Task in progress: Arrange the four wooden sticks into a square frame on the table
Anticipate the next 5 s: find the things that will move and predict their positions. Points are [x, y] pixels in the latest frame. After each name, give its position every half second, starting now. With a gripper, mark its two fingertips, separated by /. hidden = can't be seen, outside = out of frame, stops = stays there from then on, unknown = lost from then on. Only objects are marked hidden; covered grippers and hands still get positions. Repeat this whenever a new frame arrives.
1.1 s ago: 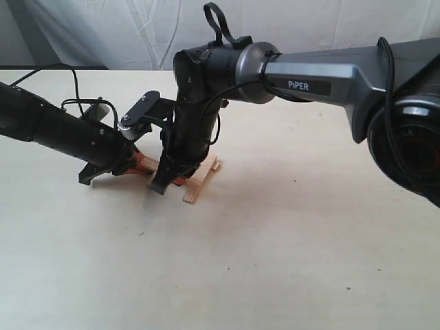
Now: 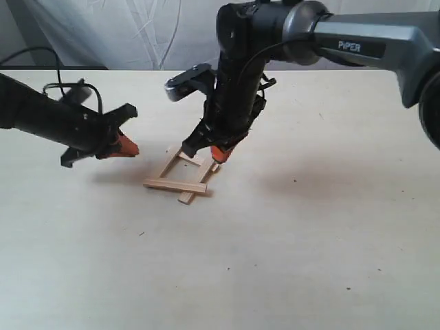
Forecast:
robot's left gripper: [142, 156]/[142, 156] [4, 96]/[4, 96] outside outside outside outside outside outside outside outside outside
robot's right gripper: [213, 162]/[215, 160] [392, 109]/[392, 109] outside outside outside outside stops

